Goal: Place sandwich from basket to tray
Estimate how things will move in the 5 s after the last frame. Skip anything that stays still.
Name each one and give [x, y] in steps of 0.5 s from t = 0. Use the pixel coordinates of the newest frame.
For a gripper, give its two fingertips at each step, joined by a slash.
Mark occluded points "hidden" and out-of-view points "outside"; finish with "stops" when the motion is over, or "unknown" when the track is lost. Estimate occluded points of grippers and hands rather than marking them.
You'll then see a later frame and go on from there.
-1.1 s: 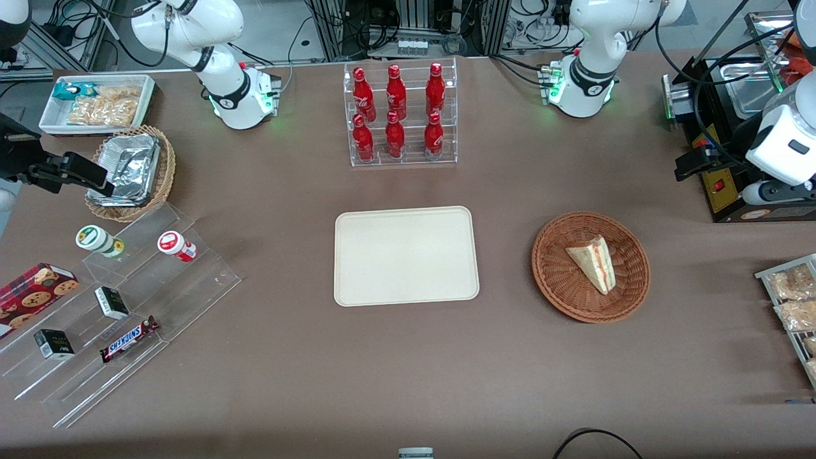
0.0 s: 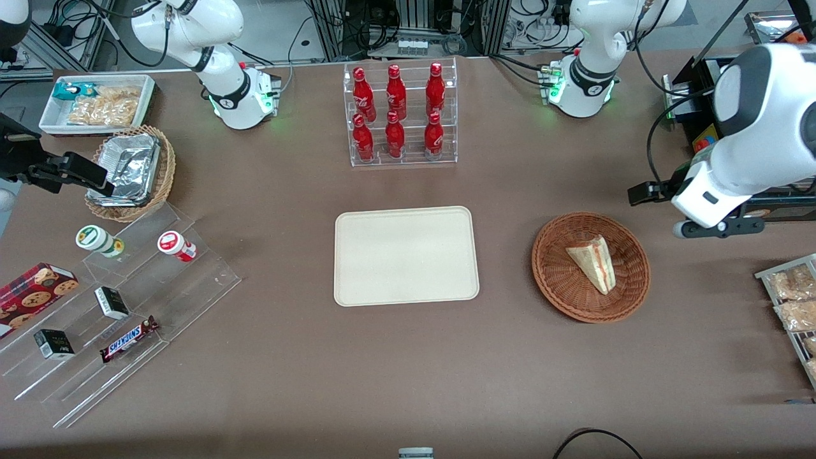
triangular sandwich: [593, 263] [593, 263] [593, 263] [593, 263] [593, 263] [593, 263] [593, 263] [576, 257] [550, 248] [487, 250] [437, 250]
gripper: [634, 202]/[678, 198] [611, 226]/[650, 222] [596, 234]/[632, 229] [584, 248]/[615, 234] [584, 258]/[608, 236] [581, 261]/[604, 239] [584, 258]/[596, 247] [594, 246]/[600, 242] [551, 234]/[557, 232] [484, 233]/[489, 232] [433, 235]/[439, 233]

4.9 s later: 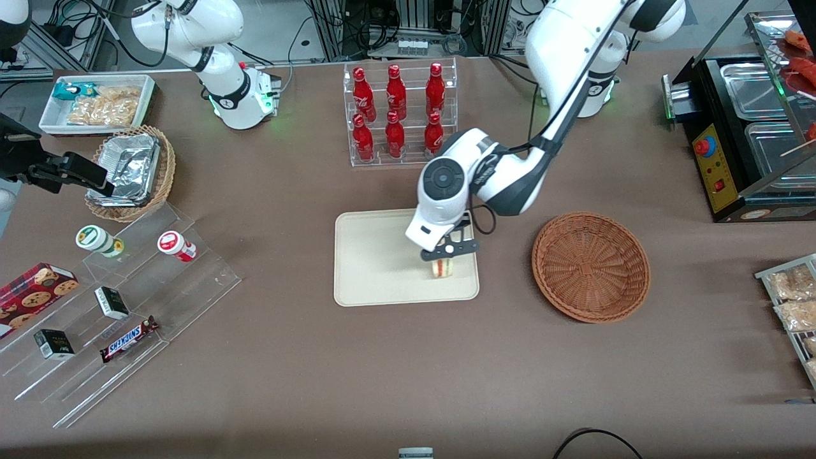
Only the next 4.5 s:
triangular sandwich: [441, 250] [413, 249] [407, 249] stops
gripper: [439, 234]/[445, 233] [410, 234]/[415, 233] [404, 234]/[409, 233] [391, 239]/[413, 234] [386, 228]/[422, 219] [439, 231]/[478, 220] [521, 237]/[564, 230] [592, 224]/[638, 220] [649, 195]/[699, 193] [681, 168]/[735, 167]

